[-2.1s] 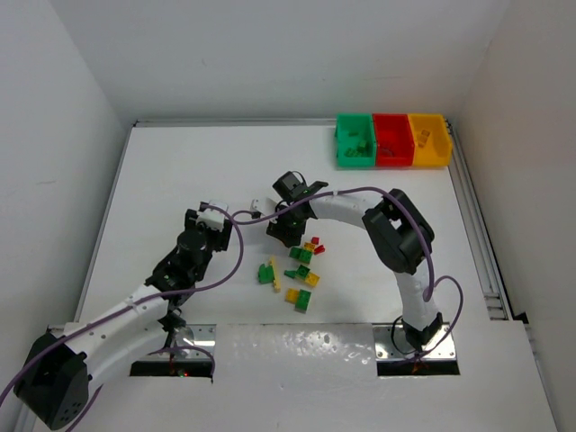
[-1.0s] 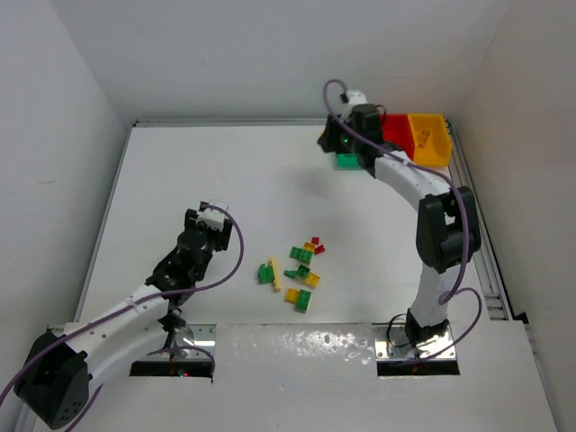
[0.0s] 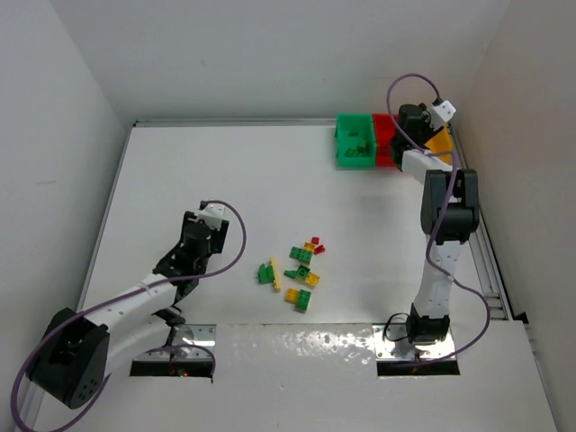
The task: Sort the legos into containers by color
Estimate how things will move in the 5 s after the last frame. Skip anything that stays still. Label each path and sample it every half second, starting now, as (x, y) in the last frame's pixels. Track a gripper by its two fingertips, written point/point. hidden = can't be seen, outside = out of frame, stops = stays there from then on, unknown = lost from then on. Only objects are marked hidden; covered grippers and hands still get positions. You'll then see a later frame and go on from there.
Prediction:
robot's left gripper: (195, 224)/(215, 229) (194, 226)/(214, 231) (194, 226)/(214, 231) (200, 226)/(220, 232) (206, 221)/(225, 228) (213, 221)/(232, 230) (214, 223)/(232, 232) (216, 224)/(234, 233) (216, 223)/(234, 233) (214, 221)/(233, 230) (210, 223)/(229, 231)
robot's right gripper: (418, 121)/(427, 131) (434, 126)/(443, 138) (427, 119)/(443, 135) (378, 132)/(400, 138) (319, 186)/(330, 181) (326, 248)/(338, 236) (317, 242)/(326, 232) (314, 242)/(320, 234) (317, 222)/(320, 220) (384, 121)/(388, 122) (388, 118)/(402, 126)

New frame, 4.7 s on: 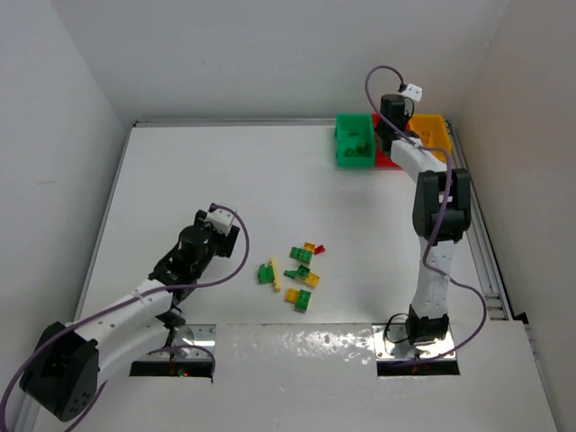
oblong red lego: (320, 249) (320, 249) (320, 249) (320, 249) hidden hidden hidden hidden hidden (385, 138) (385, 138)
robot's left gripper: (214, 222)/(233, 231) (209, 223)/(228, 231) (210, 220)/(229, 229) (234, 216)/(249, 233) (226, 223)/(242, 239) (224, 224)/(240, 239) (222, 225)/(239, 240) (218, 226)/(234, 239) (216, 225)/(233, 238) (218, 225)/(235, 238) (220, 222)/(238, 235)
robot's right gripper: (388, 125)/(391, 126) (387, 117)/(405, 126) (344, 147)/(363, 143) (319, 247)/(327, 230) (319, 257)/(322, 242) (319, 250)/(319, 249) (345, 156)/(348, 155) (389, 118)/(391, 118) (382, 123)/(399, 128) (320, 165)/(337, 153) (294, 250)/(301, 233)

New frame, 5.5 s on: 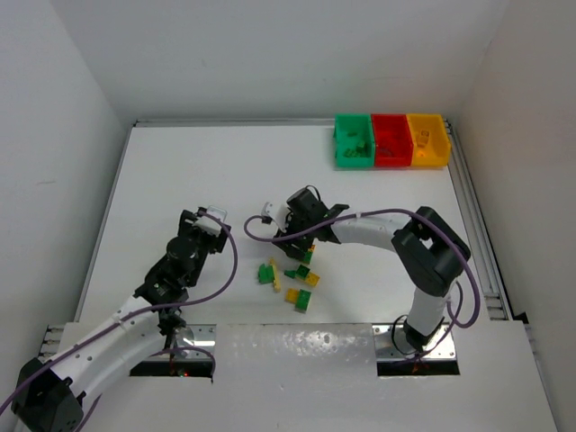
small tapered green lego: (291, 274) (291, 274) (291, 274) hidden hidden hidden hidden hidden hidden (352, 135) hidden
robot's left gripper: (199, 213)/(221, 221) (197, 213)/(220, 221) (198, 213)/(221, 222) (187, 212)/(211, 216) (186, 211)/(211, 216) (187, 212)/(211, 217) (188, 213)/(212, 218) (193, 216)/(216, 222) (235, 232)/(248, 254) (261, 257)/(261, 285) (262, 262)/(265, 290)
robot's right gripper: (289, 254)/(295, 237) (292, 261)/(297, 244) (288, 256)/(293, 240) (285, 275)/(287, 262) (289, 279)/(290, 269) (284, 261)/(285, 259) (331, 115)/(333, 115) (357, 125)/(361, 126) (343, 130)/(364, 130) (336, 150)/(359, 144) (339, 177)/(361, 169)

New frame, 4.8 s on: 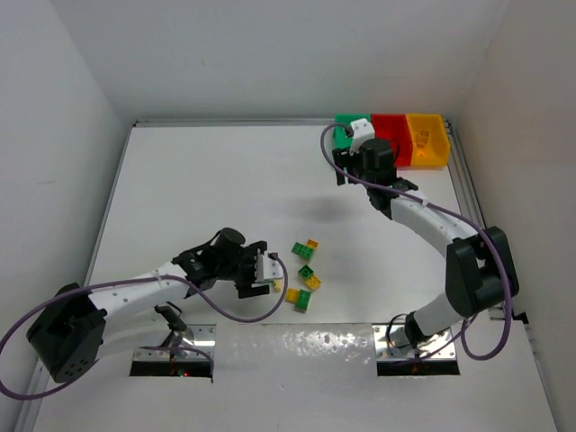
long yellow lego plate: (275, 274) (276, 275) (276, 275) (276, 275) (276, 274) (278, 267) (277, 263) (282, 206) (286, 190) (286, 192) (299, 192)
green lego brick: (269, 274) (270, 274) hidden hidden hidden hidden hidden hidden (280, 193) (279, 196) (274, 205)
robot's left gripper: (264, 261)/(265, 288) (262, 266)/(265, 290) (261, 264)/(265, 284) (262, 261)/(265, 280) (265, 256)/(264, 282) (271, 256)/(268, 280) (269, 262)/(268, 277) (270, 204)/(277, 220) (273, 185)/(282, 201) (274, 187)/(283, 203) (265, 196)/(274, 211)
robot's right gripper: (337, 167)/(360, 159) (341, 184)/(363, 176) (345, 192)/(366, 184) (345, 196)/(366, 188) (346, 198)/(367, 189) (348, 205)/(368, 195) (348, 209)/(368, 198) (316, 180)/(336, 168) (293, 205)/(303, 191) (286, 208)/(290, 202) (296, 207)/(299, 202)

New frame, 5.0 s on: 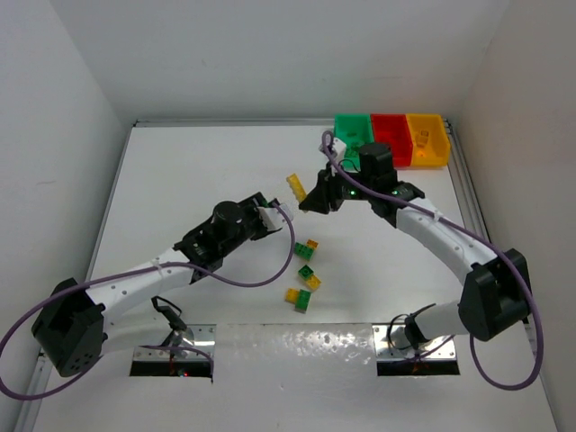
long yellow lego plate: (299, 192) (333, 145) hidden (433, 124) hidden hidden (424, 149) stops
green lego brick: (274, 205) hidden hidden hidden hidden hidden (284, 212) (294, 221) (294, 224) (293, 224) hidden
robot's left gripper: (263, 199)/(272, 214) (259, 203)/(269, 217) (250, 212)/(261, 225) (241, 212)/(253, 223) (245, 206)/(257, 217) (251, 207)/(262, 219) (279, 203)/(285, 219) (289, 213)/(291, 230) (288, 215)/(290, 232) stops
robot's right gripper: (300, 204)/(304, 199) (333, 158)/(340, 157) (393, 135)/(400, 136) (422, 132)/(430, 132) (426, 133)/(445, 132) (391, 132)/(416, 129) (325, 174)/(339, 158) (307, 220)/(311, 197) (294, 238)/(294, 212) (288, 233)/(288, 214) (292, 236)/(292, 218)

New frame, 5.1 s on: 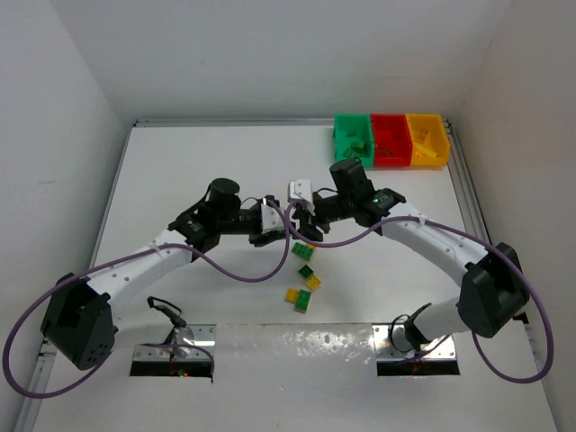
green lego brick: hidden hidden hidden hidden (296, 218) (301, 212) (321, 170) hidden (344, 135) (344, 140) (344, 140)
rounded green lego: hidden hidden (283, 229) (283, 228) (283, 227) hidden (278, 221) (276, 215) (276, 212) (283, 199) (293, 180)
robot's left gripper: (286, 218)/(287, 235) (286, 216)/(288, 234) (285, 218)/(287, 235) (284, 215)/(286, 238) (284, 216)/(286, 235) (277, 216)/(279, 234) (273, 212)/(278, 228) (270, 204)/(278, 219) (269, 200)/(277, 216) (275, 194)/(282, 210) (284, 176)/(293, 192)
robot's right gripper: (292, 236)/(292, 218) (289, 232)/(289, 219) (289, 232)/(288, 222) (288, 230)/(288, 220) (288, 231)/(288, 220) (298, 223)/(299, 212) (320, 176)/(327, 170) (344, 110)/(353, 111) (340, 130)/(366, 129) (310, 166)/(326, 150) (299, 190)/(315, 177)

